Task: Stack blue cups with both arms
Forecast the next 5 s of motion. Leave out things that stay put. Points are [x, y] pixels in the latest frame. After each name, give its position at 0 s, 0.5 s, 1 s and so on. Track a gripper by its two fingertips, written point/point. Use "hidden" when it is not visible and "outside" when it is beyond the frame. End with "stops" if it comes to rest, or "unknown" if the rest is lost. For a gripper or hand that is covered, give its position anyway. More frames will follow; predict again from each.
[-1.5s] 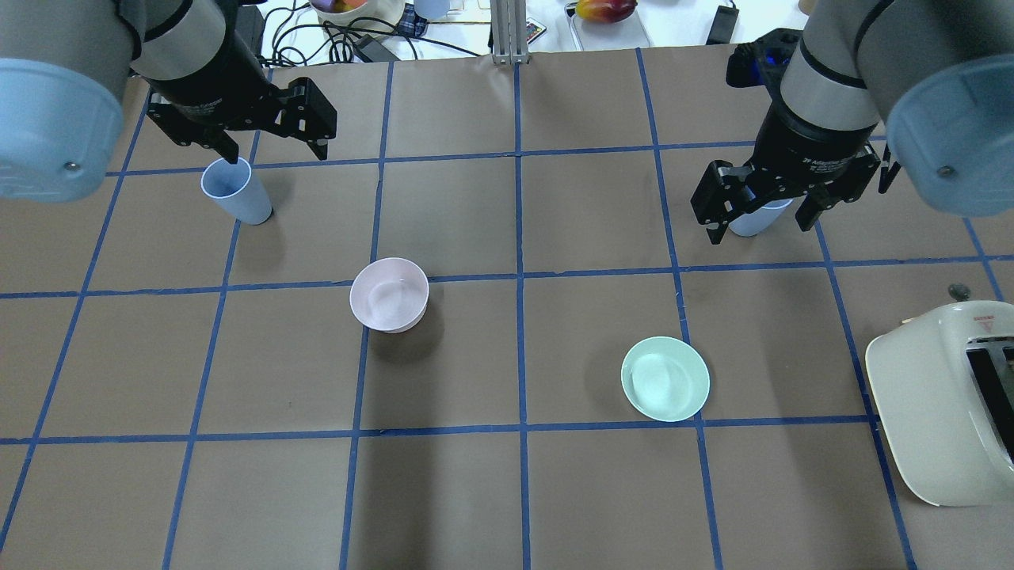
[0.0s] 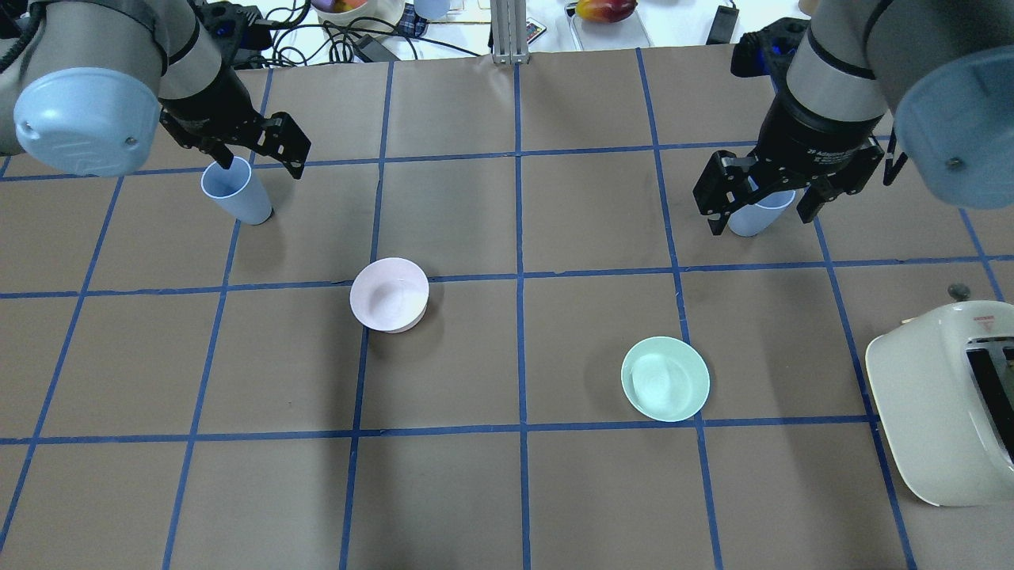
light blue cup: [238, 192] [238, 192] [238, 192] [238, 192] [236, 189] [264, 172] [329, 161] [409, 162] [488, 164] [514, 165] [515, 165]
light blue cup: [760, 199] [760, 199] [760, 199] [760, 199] [760, 199] [760, 199] [761, 199] [763, 197] [765, 195] [771, 171] [763, 140]
robot's left gripper: [232, 163]/[297, 171] [222, 172]/[277, 183] [229, 172]/[280, 184] [232, 175]/[275, 187] [249, 179]/[259, 181] [267, 159]/[269, 159] [358, 128]/[361, 127] [454, 121]/[457, 120] [518, 143]/[521, 143] [530, 148]/[533, 148] [525, 151]/[540, 148]
robot's right gripper: [715, 228]/[796, 217] [723, 207]/[801, 200] [749, 161]/[817, 154] [746, 154]/[805, 143] [751, 169]/[808, 162] [756, 183]/[811, 176] [755, 196]/[808, 190] [752, 212]/[795, 207] [772, 209]/[776, 209] [786, 184]/[788, 184] [781, 152]/[784, 152]

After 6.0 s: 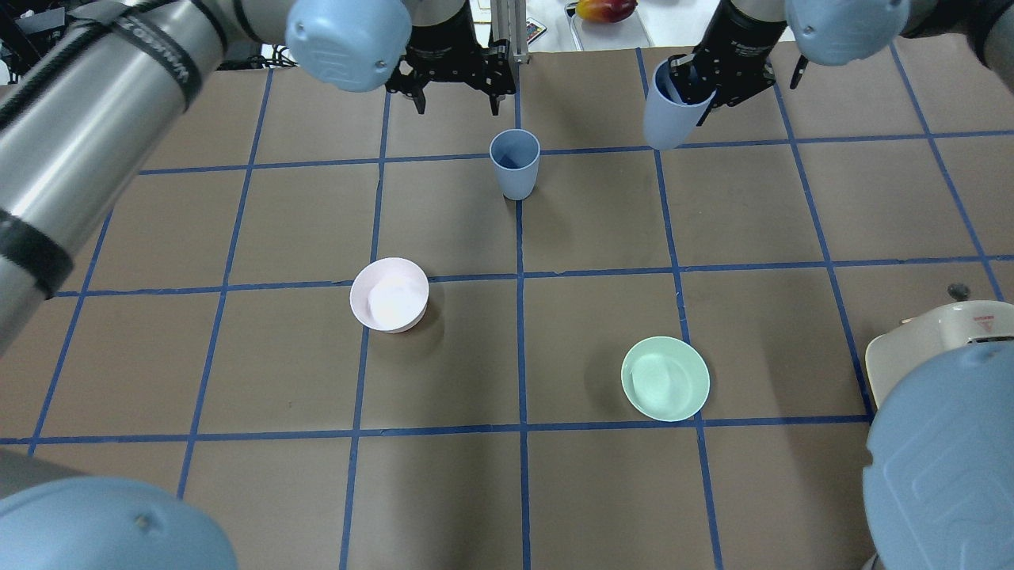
light blue cup: [675, 104] [585, 97] [535, 104] [519, 114] [517, 119] [517, 123] [514, 136] stops
robot's left gripper: [423, 108]/[490, 108] [325, 157]/[399, 161] [272, 231]/[348, 236] [234, 210]/[314, 211] [234, 212]/[314, 212] [233, 207]/[313, 208] stops
robot's right gripper: [691, 122]/[695, 122] [609, 112]/[612, 113] [551, 122]/[553, 123] [543, 130]/[546, 131] [541, 134]/[543, 135] [540, 138]/[542, 138] [539, 141]/[542, 141] [525, 134]/[557, 141] [525, 114]/[570, 123] [555, 100]/[622, 108] [636, 136]/[713, 137]

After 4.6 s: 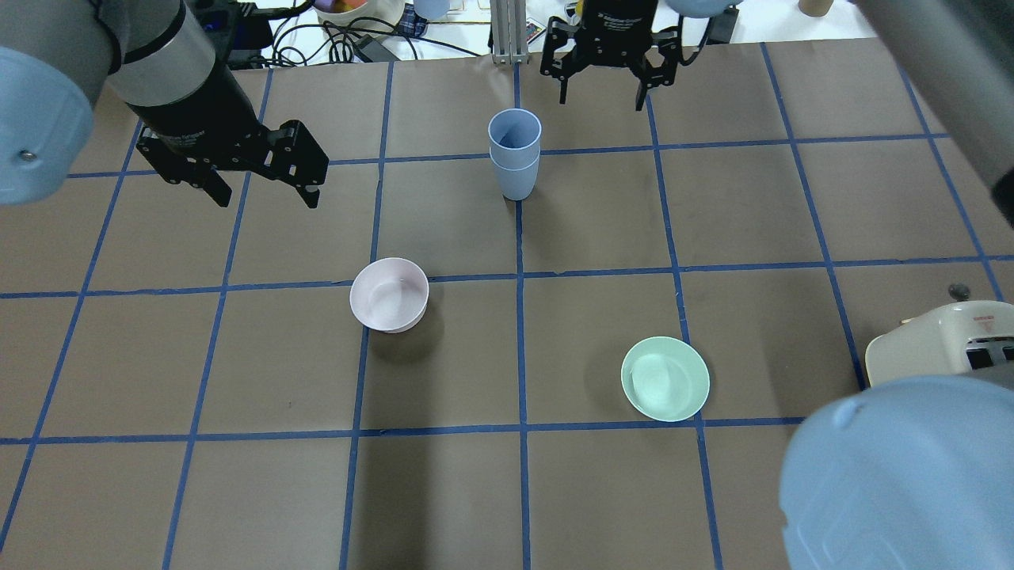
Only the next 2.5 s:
robot's right gripper: [567, 101]/[636, 108] [645, 147]/[724, 147] [660, 189]/[742, 189] [665, 177]/[749, 174] [676, 180]/[759, 172] [703, 179]/[787, 172]

